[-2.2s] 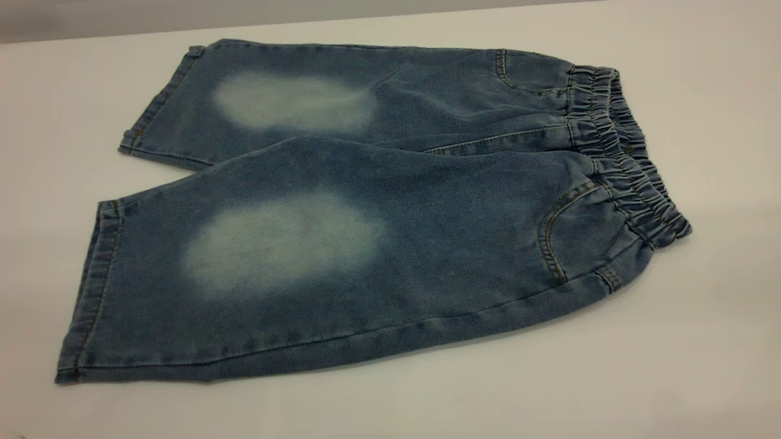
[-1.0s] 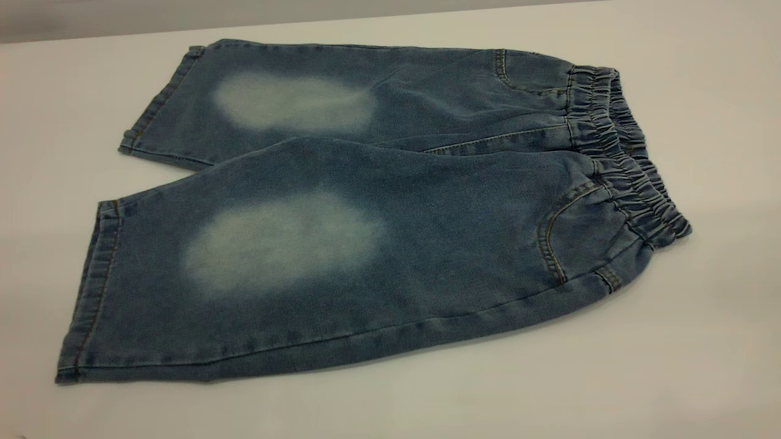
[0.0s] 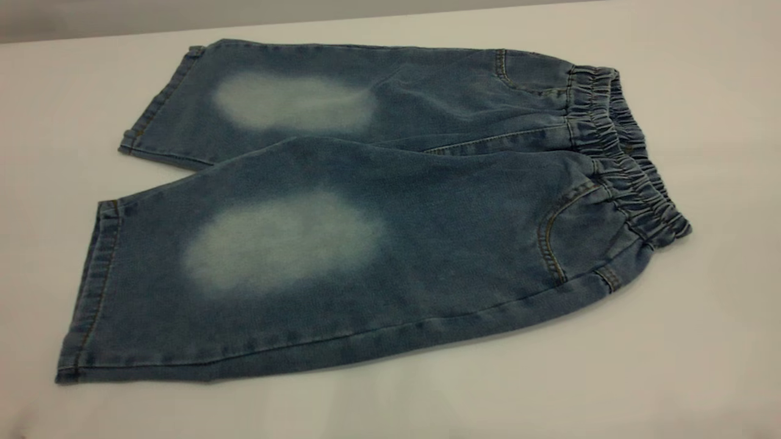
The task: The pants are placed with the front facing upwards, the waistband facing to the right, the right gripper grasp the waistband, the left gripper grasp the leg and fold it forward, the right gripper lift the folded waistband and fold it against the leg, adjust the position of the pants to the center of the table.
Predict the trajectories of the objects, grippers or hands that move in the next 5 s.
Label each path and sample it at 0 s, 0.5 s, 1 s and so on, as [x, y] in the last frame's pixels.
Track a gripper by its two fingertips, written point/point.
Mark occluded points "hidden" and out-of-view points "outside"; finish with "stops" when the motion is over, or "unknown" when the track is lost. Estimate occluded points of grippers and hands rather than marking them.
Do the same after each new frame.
right gripper: outside outside [668, 210]/[725, 224] [673, 201]/[716, 227] [674, 194]/[710, 224] [662, 205]/[695, 235] [652, 207]/[679, 239] [638, 208]/[662, 244] [633, 198]/[649, 219] [630, 189]/[644, 205] [625, 182]/[641, 198]

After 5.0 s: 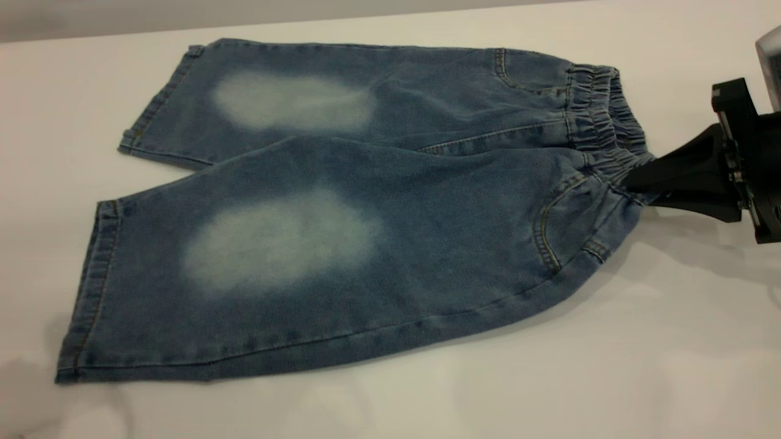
blue denim pants: [354, 204] [354, 204] [354, 204] [354, 204] [354, 204] [352, 204] [349, 207] [351, 231] [368, 191] [376, 155] [364, 130]
left gripper: outside [42, 355]/[32, 311] [83, 350]/[76, 313] [101, 355]/[96, 328] [102, 366]/[99, 352] [100, 362]/[99, 354] [93, 342]/[92, 333] [67, 295]/[66, 283] [46, 137]/[45, 125] [43, 26]/[43, 17] [63, 52]/[56, 0]
right gripper: [625, 182]/[641, 198] [624, 182]/[641, 198] [624, 182]/[641, 198] [624, 182]/[641, 198] [624, 182]/[641, 198] [621, 175]/[637, 191] [620, 175]/[636, 193] [641, 242]/[658, 262] [662, 238]/[675, 260] [670, 214]/[683, 236] [671, 163]/[683, 185]

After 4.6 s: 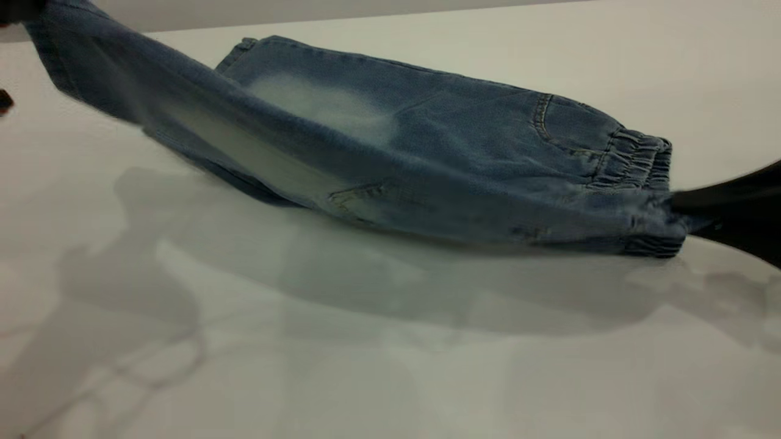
blue denim pants: [376, 146] [361, 124] [382, 117] [394, 112] [394, 117] [397, 120] [397, 126] [397, 130] [396, 130] [395, 129] [388, 121]
left gripper: [46, 9]/[46, 0] [71, 66]/[62, 0] [143, 64]/[139, 0] [195, 77]/[193, 16] [196, 98]/[194, 42] [195, 106]/[195, 57] [195, 108]/[198, 63] [196, 109]/[200, 68] [196, 112]/[201, 71] [196, 116]/[202, 75] [218, 150]/[226, 114]
right gripper: [669, 202]/[683, 224] [671, 149]/[684, 171] [676, 118]/[688, 138] [667, 92]/[679, 108] [638, 71]/[651, 91] [635, 64]/[653, 107] [641, 107]/[672, 156] [648, 135]/[688, 186] [648, 117]/[685, 165] [641, 101]/[674, 140] [630, 46]/[655, 68]

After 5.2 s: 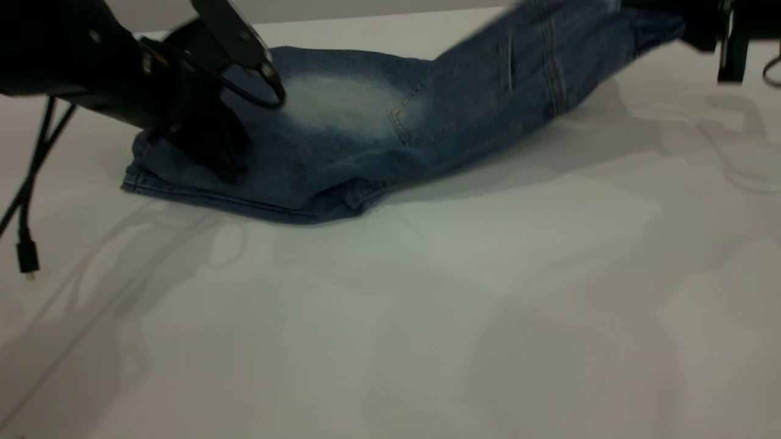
blue denim pants: [382, 115] [382, 122] [388, 129] [381, 130] [366, 130] [393, 132] [396, 136] [372, 143] [348, 154] [340, 166] [331, 178]
left gripper: [236, 178]/[245, 144] [310, 200]/[322, 161] [293, 173]/[307, 135] [224, 134]/[235, 100] [250, 183]/[259, 156] [289, 200]/[299, 169] [283, 97]/[294, 78] outside outside outside outside

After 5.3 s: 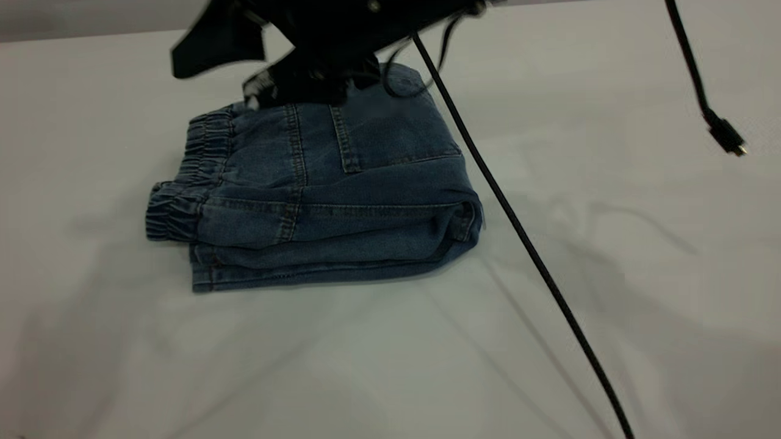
blue denim pants: [326, 185] [326, 185] [326, 185] [326, 185] [326, 185] [326, 186] [337, 193] stops
right gripper: [177, 68]/[248, 95] [192, 126]/[274, 126] [239, 152]/[317, 130] [246, 154]/[314, 136] [306, 180]/[372, 152] [310, 197]/[373, 178] [341, 226]/[405, 198] [334, 173]/[398, 141] outside outside outside

